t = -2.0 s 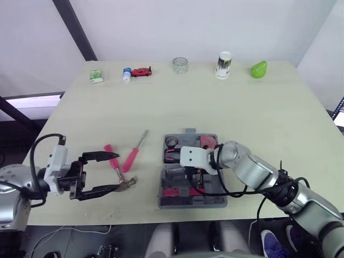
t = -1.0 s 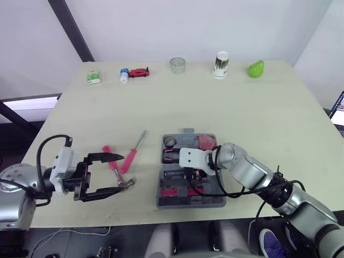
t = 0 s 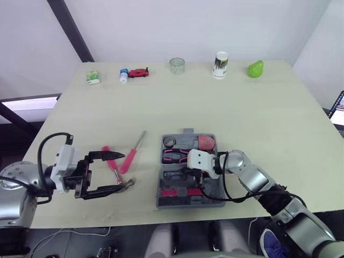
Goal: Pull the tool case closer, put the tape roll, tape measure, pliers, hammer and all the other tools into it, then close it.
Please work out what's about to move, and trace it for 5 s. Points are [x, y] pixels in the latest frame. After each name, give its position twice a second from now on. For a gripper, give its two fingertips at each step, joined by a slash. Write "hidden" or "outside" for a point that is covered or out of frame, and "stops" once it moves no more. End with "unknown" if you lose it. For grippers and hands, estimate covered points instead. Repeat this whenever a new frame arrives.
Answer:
pink-handled claw hammer: [118, 169] [118, 169] [118, 169] [118, 169] [118, 169] [118, 169] [122, 167] [124, 166] [124, 165] [125, 167] [127, 172]
pink-handled screwdriver: [133, 153] [133, 153] [135, 153] [135, 153] [135, 153] [136, 153] [139, 152] [140, 152] stops
left gripper: [125, 155]/[126, 186] [126, 155]/[127, 186] [114, 142]/[123, 165] [78, 171]/[95, 181] [66, 181]/[87, 184] [88, 163]/[111, 164] [108, 173]/[128, 173] [120, 179]/[137, 177] [121, 177]/[132, 174] [122, 177]/[125, 177] [120, 182]/[126, 182]
right gripper: [181, 171]/[181, 169] [181, 172]/[181, 170] [209, 139]/[208, 135] [271, 175]/[284, 171] [301, 190]/[321, 182] [282, 171]/[297, 155] [254, 171]/[262, 146] [235, 170]/[239, 140] [229, 169]/[235, 137] [224, 169]/[230, 137] [222, 172]/[227, 140]

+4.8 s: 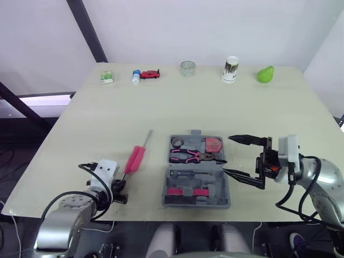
pink-handled claw hammer: [127, 171] [127, 174] [126, 176] [126, 179] [126, 179] [126, 179] [126, 179] [126, 179] [126, 179] [128, 178] [125, 180]
left gripper: [121, 181]/[125, 181] [119, 183]/[129, 182] [118, 184]/[133, 183] [116, 185]/[137, 184] [127, 157]/[133, 178] [123, 157]/[134, 169] [120, 170]/[137, 177] [118, 183]/[140, 188] [116, 190]/[137, 193] [119, 189]/[137, 192] [123, 192]/[128, 192]
right gripper: [223, 169]/[228, 138] [222, 176]/[226, 143] [222, 183]/[224, 148] [221, 189]/[221, 153] [217, 186]/[219, 150] [216, 182]/[218, 147] [217, 184]/[219, 149] [219, 188]/[220, 152] [222, 191]/[221, 156] stops

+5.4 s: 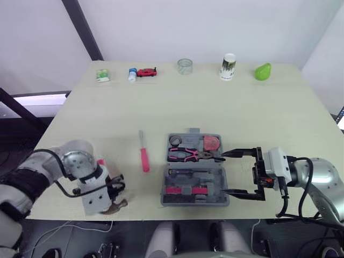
pink-handled claw hammer: [108, 187] [108, 187] [108, 188] [111, 186] [120, 178] [122, 175] [122, 175] [122, 175] [127, 168] [137, 153] [164, 152]
left gripper: [110, 198]/[115, 196] [111, 186]/[115, 186] [111, 175]/[115, 175] [114, 166]/[119, 166] [122, 160]/[128, 160] [117, 160]/[137, 161] [118, 158]/[138, 158] [122, 157]/[133, 156] [132, 151]/[137, 151] [153, 138]/[156, 140] [186, 146]/[187, 149]
right gripper: [220, 190]/[220, 155] [220, 188]/[220, 153] [219, 186]/[220, 151] [219, 184]/[219, 150] [218, 182]/[219, 149] [218, 182]/[219, 148] [218, 181]/[219, 148] [218, 180]/[219, 147] [219, 178]/[220, 145] [219, 174]/[223, 141] [231, 179]/[235, 147]

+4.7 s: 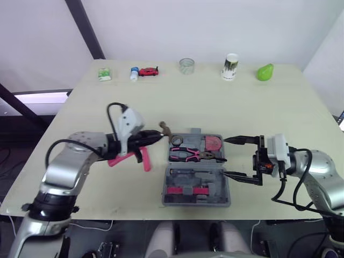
pink-handled claw hammer: [141, 147] [180, 155] [194, 174] [196, 180] stops
left gripper: [161, 133]/[163, 135] [203, 154]/[203, 158] [217, 177]/[216, 181] [217, 184]/[216, 188] [217, 182]/[216, 186] [218, 182]/[217, 186] [220, 164]/[219, 167] [204, 169]/[204, 171] [197, 175]/[196, 177] [197, 178]/[196, 180] [197, 179]/[197, 182]
right gripper: [220, 172]/[224, 140] [239, 183]/[243, 153] [259, 192]/[261, 160] [256, 192]/[260, 161] [255, 193]/[260, 161] [254, 190]/[259, 160] [252, 190]/[258, 160] [250, 188]/[255, 158] stops

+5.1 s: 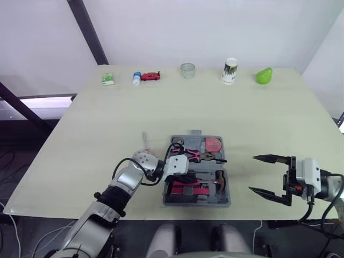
pink-handled screwdriver: [145, 153] [145, 153] [145, 153] [145, 153] [145, 153] [145, 153] [145, 153] [143, 153] [141, 155] [156, 163] [181, 176]
left gripper: [197, 180]/[197, 182] [176, 158]/[176, 160] [131, 161]/[139, 164] [84, 182]/[105, 185] [101, 162]/[123, 162] [131, 153]/[149, 151] [139, 152]/[153, 149] [141, 152]/[147, 151] [139, 154]/[144, 156] [153, 160]/[157, 166] [179, 173]/[181, 181]
right gripper: [248, 187]/[253, 157] [252, 178]/[260, 153] [272, 179]/[285, 161] [300, 189]/[319, 177] [286, 179]/[304, 163] [260, 166]/[267, 140] [252, 165]/[257, 137] [251, 166]/[256, 137] [248, 170]/[251, 140] [247, 174]/[250, 144] [251, 178]/[253, 147]

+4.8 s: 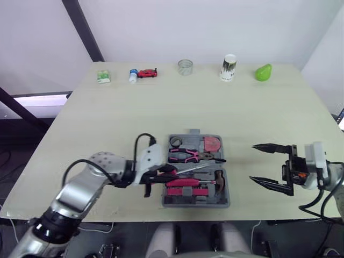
pink-handled screwdriver: [180, 173] [184, 182] [188, 191] [192, 199] [193, 199] stops
left gripper: [176, 169]/[179, 177] [182, 179]/[184, 186] [188, 189]/[188, 195] [193, 197]/[192, 203] [195, 198]/[194, 203] [197, 198]/[196, 203] [198, 195]/[197, 200] [199, 190]/[198, 194] [198, 189]/[198, 192] [198, 189]/[197, 192] [199, 199]/[198, 202]
right gripper: [249, 177]/[252, 146] [253, 180]/[254, 149] [256, 184]/[256, 152] [259, 187]/[258, 155] [259, 190]/[257, 158] [259, 194]/[256, 161] [258, 195]/[256, 162] [257, 195]/[255, 161] [256, 195]/[254, 162] stops

